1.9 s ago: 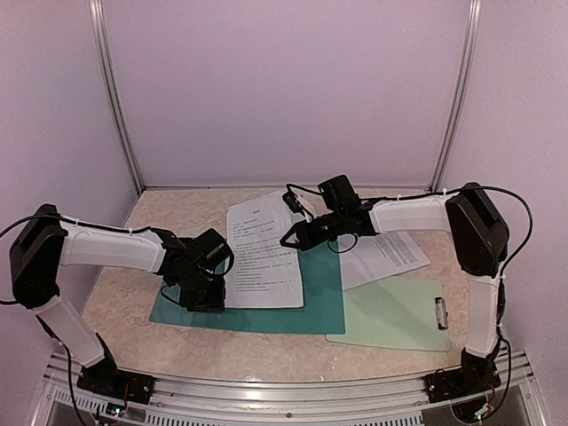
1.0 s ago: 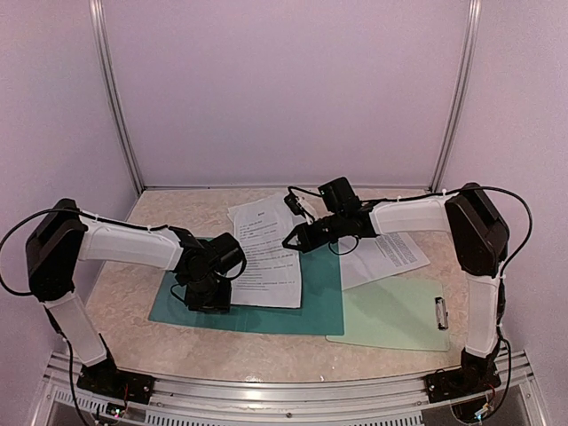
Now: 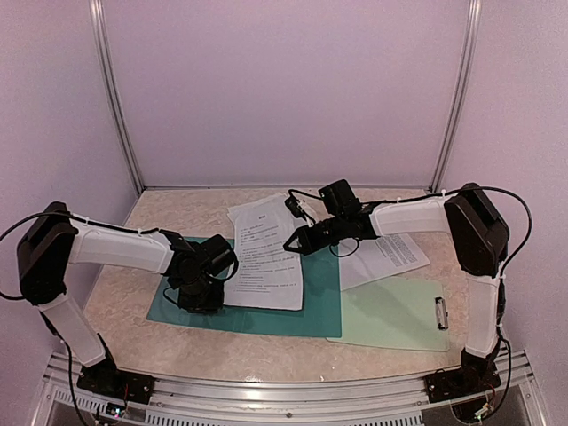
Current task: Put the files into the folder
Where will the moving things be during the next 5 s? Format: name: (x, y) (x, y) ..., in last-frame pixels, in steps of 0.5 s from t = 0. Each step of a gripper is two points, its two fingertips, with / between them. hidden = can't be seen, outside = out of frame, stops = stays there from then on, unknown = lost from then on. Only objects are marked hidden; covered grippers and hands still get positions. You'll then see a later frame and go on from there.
white printed document with title: (265, 255) (265, 257) (262, 258) (262, 254) (261, 252) (255, 249) (247, 249) (241, 251) (241, 258) (238, 263) (236, 269)
robot's left gripper: (205, 311)/(214, 311) (208, 312)/(209, 312) (209, 312)/(209, 312) (211, 310)/(211, 310) (215, 308)/(215, 308) (217, 310)/(217, 310) (218, 311)/(219, 311) (217, 310)/(222, 310) (212, 305)/(231, 305) (185, 293)/(214, 289) (160, 300)/(186, 289)
robot's right gripper: (285, 248)/(285, 248) (285, 248)/(285, 248) (282, 255)/(282, 255) (282, 246)/(282, 246) (278, 243)/(278, 243) (271, 240)/(271, 240) (263, 242)/(263, 242) (259, 242)/(259, 242) (260, 250)/(260, 250) (259, 252)/(259, 252) (256, 259)/(256, 259)

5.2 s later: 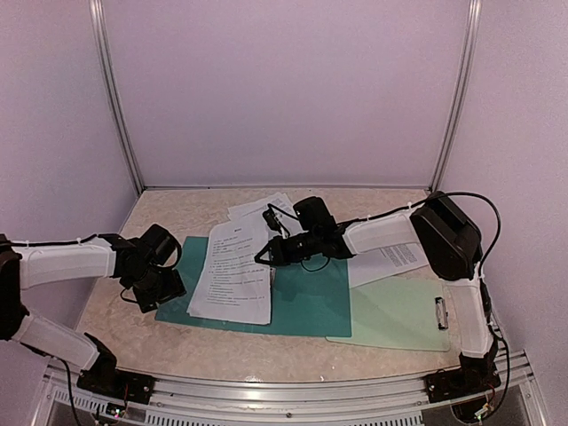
white printed document with title: (235, 272) (233, 272) (231, 272) (228, 272) (223, 271) (220, 272) (218, 272) (216, 272) (217, 276) (217, 281) (220, 283)
robot's left gripper: (157, 305)/(181, 293) (151, 316)/(174, 303) (158, 310)/(178, 298) (163, 306)/(181, 294) (163, 306)/(181, 294) stops
robot's right gripper: (256, 260)/(256, 260) (256, 260)/(256, 260) (253, 261)/(253, 261) (251, 263)/(251, 263) (246, 264)/(246, 264) (243, 267)/(243, 267) (241, 266)/(241, 266) (237, 267)/(237, 267) (241, 271)/(241, 271) (245, 274)/(245, 274) (247, 276)/(247, 276)

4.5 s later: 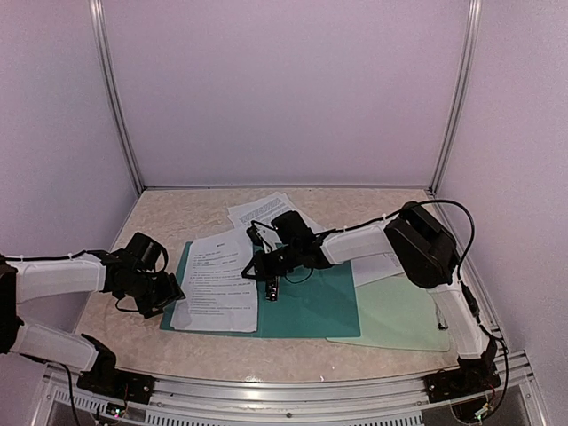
white printed document with title: (217, 281) (220, 283) (217, 280) (215, 281) (218, 284) (216, 281) (214, 283) (216, 287) (218, 291) stops
robot's right gripper: (245, 274)/(245, 274) (247, 276)/(247, 276) (242, 275)/(242, 275) (240, 277)/(240, 277) (245, 280)/(245, 280) (242, 276)/(242, 276) (239, 279)/(239, 279) (243, 284)/(247, 283) (250, 288)/(256, 287) (250, 295)/(255, 294) (253, 297)/(253, 297)

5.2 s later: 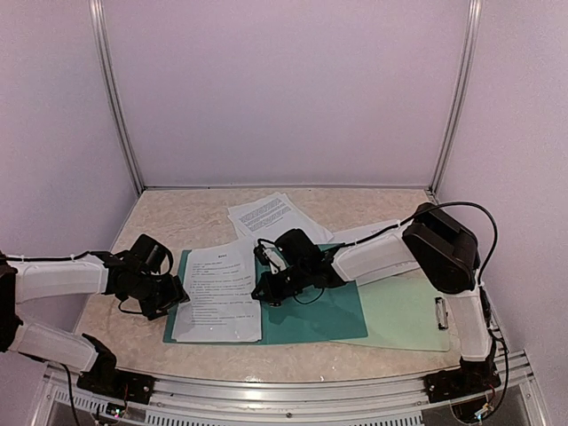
robot's left gripper: (168, 312)/(189, 299) (170, 312)/(191, 299) (170, 312)/(191, 299) (170, 312)/(191, 299) (170, 312)/(191, 299) (170, 312)/(191, 299) (169, 313)/(191, 301) (170, 313)/(191, 301) (169, 315)/(190, 302) (164, 318)/(186, 306) (162, 294)/(188, 282)
robot's right gripper: (253, 297)/(253, 297) (249, 296)/(249, 296) (252, 295)/(252, 295) (250, 294)/(256, 293) (254, 308)/(260, 307) (257, 319)/(262, 318) (259, 324)/(259, 324) (256, 327)/(256, 327) (257, 327)/(257, 327) (261, 320)/(267, 318) (269, 273)/(286, 266)

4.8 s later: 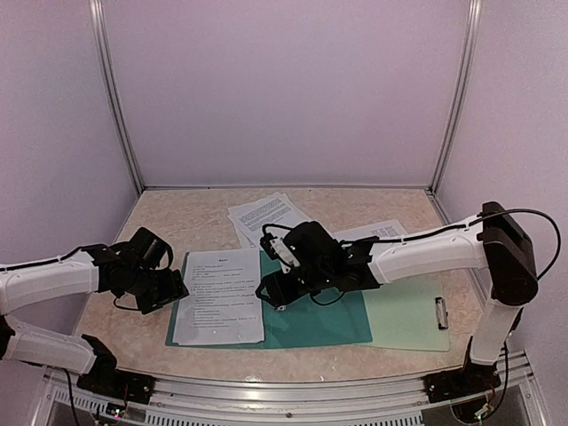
robot's left gripper: (162, 304)/(187, 293) (164, 290)/(193, 278) (174, 293)/(202, 282) (186, 304)/(217, 299) (193, 305)/(225, 305) (192, 307)/(224, 307) (193, 311)/(225, 313) (190, 315)/(223, 318) (192, 315)/(225, 318) (205, 308)/(237, 317) (218, 323)/(246, 345)
robot's right gripper: (258, 292)/(275, 285) (265, 245)/(281, 239) (246, 248)/(259, 242) (249, 256)/(260, 252) (252, 254)/(263, 250) (254, 255)/(260, 252) (258, 255)/(258, 255) (263, 258)/(263, 258) (265, 262)/(265, 262) (264, 264)/(267, 263) (256, 276)/(267, 271)

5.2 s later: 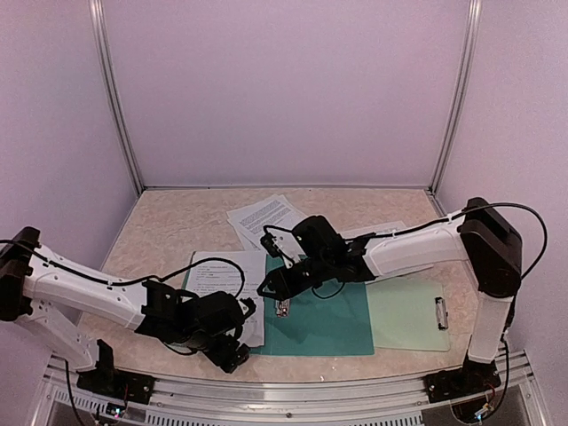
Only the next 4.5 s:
robot's left gripper: (220, 335)/(247, 358) (221, 334)/(249, 356) (219, 327)/(248, 346) (219, 327)/(248, 345) (218, 327)/(248, 345) (217, 326)/(248, 344) (214, 327)/(246, 347) (216, 313)/(250, 330) (241, 282)/(265, 286) (242, 301)/(256, 301)
robot's right gripper: (259, 291)/(269, 287) (273, 318)/(282, 315) (261, 318)/(270, 317) (258, 316)/(263, 316) (261, 318)/(261, 318) (259, 321)/(259, 321) (259, 312)/(269, 310) (282, 272)/(299, 269) (304, 272)/(313, 271) (281, 267)/(291, 264)

